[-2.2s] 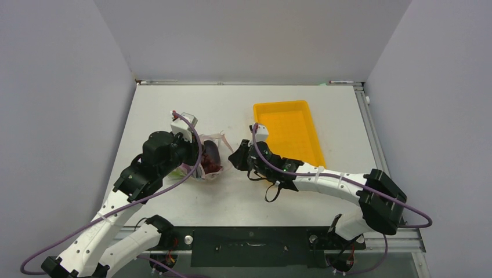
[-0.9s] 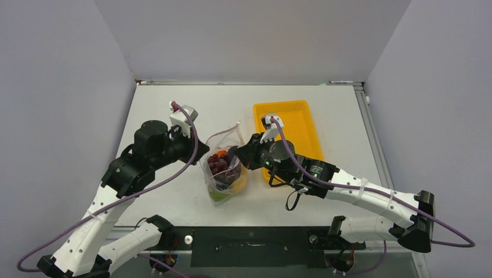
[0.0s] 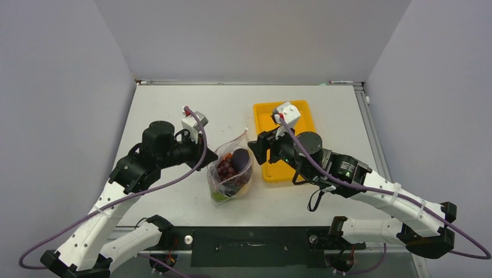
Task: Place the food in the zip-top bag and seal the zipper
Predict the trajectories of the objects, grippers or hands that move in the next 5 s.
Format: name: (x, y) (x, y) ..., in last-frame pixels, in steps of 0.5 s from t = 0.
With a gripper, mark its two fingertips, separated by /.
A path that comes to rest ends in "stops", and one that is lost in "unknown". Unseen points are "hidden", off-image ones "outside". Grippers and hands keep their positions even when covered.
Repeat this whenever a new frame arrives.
clear zip-top bag of toy food: (230, 169) (231, 173) (233, 189) (231, 201) (231, 201) (230, 202) (229, 201) (228, 198) (229, 200) (234, 203) (235, 205)
robot's left gripper: (217, 156)/(217, 156) (218, 165)/(218, 165) (223, 181)/(223, 181) (223, 182)/(223, 182) (224, 182)/(224, 182) (224, 182)/(224, 182) (223, 183)/(223, 183) (222, 183)/(222, 183) (211, 173)/(215, 180) (217, 165)/(223, 193) (238, 167)/(238, 196)
robot's right gripper: (249, 144)/(262, 136) (254, 155)/(265, 137) (270, 177)/(274, 153) (267, 203)/(264, 184) (258, 208)/(256, 195) (252, 213)/(250, 204) (248, 212)/(247, 209) (248, 206)/(248, 204) (245, 194)/(245, 192) (245, 195)/(245, 193) (249, 196)/(249, 194)

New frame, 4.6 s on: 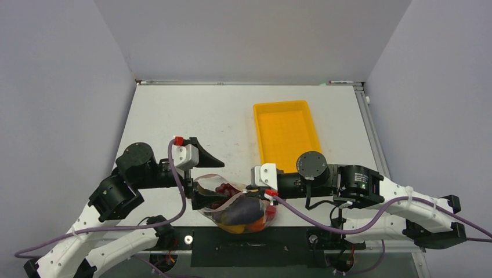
robot's left gripper: (225, 166)/(228, 195) (241, 167)/(240, 195) (245, 176)/(243, 201) (243, 177)/(244, 197) (242, 186)/(242, 186) (240, 189)/(240, 189) (240, 191)/(240, 191) (238, 192)/(238, 192) (238, 193)/(238, 193) (237, 193)/(237, 193) (239, 184)/(239, 201)
robot's right gripper: (246, 195)/(246, 193) (249, 196)/(249, 194) (250, 191)/(250, 189) (248, 188)/(249, 186) (249, 186)/(249, 184) (252, 198)/(255, 179) (245, 194)/(245, 188) (243, 194)/(244, 189) (243, 193)/(243, 191) stops

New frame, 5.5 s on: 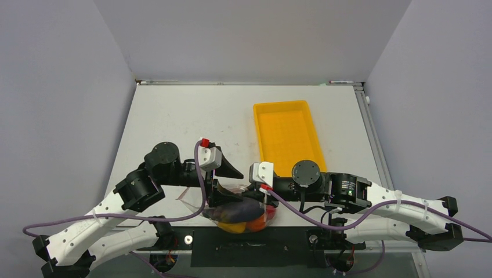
clear zip-top bag of toy food: (234, 209) (235, 209) (236, 208) (246, 206) (253, 199) (261, 183) (266, 176) (270, 172) (274, 172) (273, 177) (269, 186)
robot's left gripper: (243, 179)/(243, 197) (245, 188)/(245, 189) (245, 188)/(245, 188) (240, 186)/(240, 187) (232, 186)/(232, 186) (227, 183)/(227, 183) (225, 182)/(225, 182) (222, 181)/(223, 182) (216, 175)/(223, 189) (215, 161)/(228, 184) (228, 160)/(238, 185)
robot's right gripper: (242, 195)/(242, 195) (242, 195)/(242, 194) (246, 192)/(246, 191) (254, 185)/(254, 185) (265, 171)/(265, 171) (277, 152)/(277, 152) (289, 141)/(289, 141) (293, 138)/(293, 138) (293, 139)/(293, 139) (282, 148)/(282, 148) (269, 160)/(269, 160)

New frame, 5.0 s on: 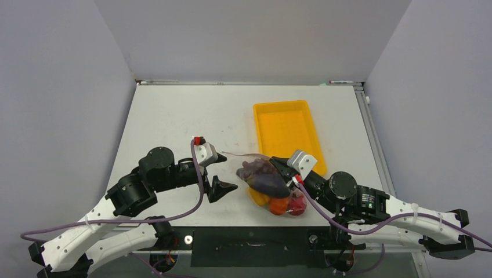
clear zip-top bag of toy food: (270, 185) (262, 194) (260, 202) (259, 202) (255, 201) (239, 188) (223, 167) (213, 147) (216, 143) (225, 143) (225, 145)
robot's left gripper: (227, 160)/(237, 185) (234, 158)/(242, 184) (243, 167)/(248, 193) (249, 184)/(250, 190) (250, 185)/(250, 185) (239, 175)/(239, 175) (220, 147)/(220, 147) (205, 119)/(205, 119) (207, 106)/(207, 106) (238, 119)/(238, 119) (246, 145)/(246, 145)
robot's right gripper: (270, 159)/(270, 159) (260, 170)/(260, 170) (255, 178)/(255, 178) (254, 179)/(254, 179) (258, 177)/(258, 176) (270, 166)/(283, 148) (275, 159)/(293, 143) (280, 157)/(304, 140) (288, 157)/(312, 140) (294, 158)/(318, 141) (300, 160)/(323, 145)

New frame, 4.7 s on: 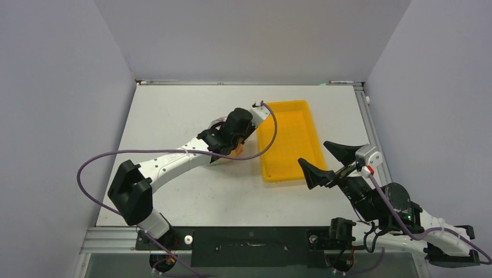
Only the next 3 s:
clear zip-top bag of toy food: (228, 143) (224, 146) (221, 155) stops
robot's left gripper: (244, 125)/(244, 125) (243, 152)/(243, 152) (232, 159)/(242, 165) (226, 152)/(245, 162) (206, 140)/(227, 145) (182, 143)/(203, 141) (170, 144)/(192, 143)
robot's right gripper: (298, 159)/(321, 143) (301, 160)/(323, 145) (289, 162)/(312, 149) (274, 165)/(296, 153) (278, 149)/(300, 142) (302, 137)/(322, 140) (312, 138)/(332, 142)

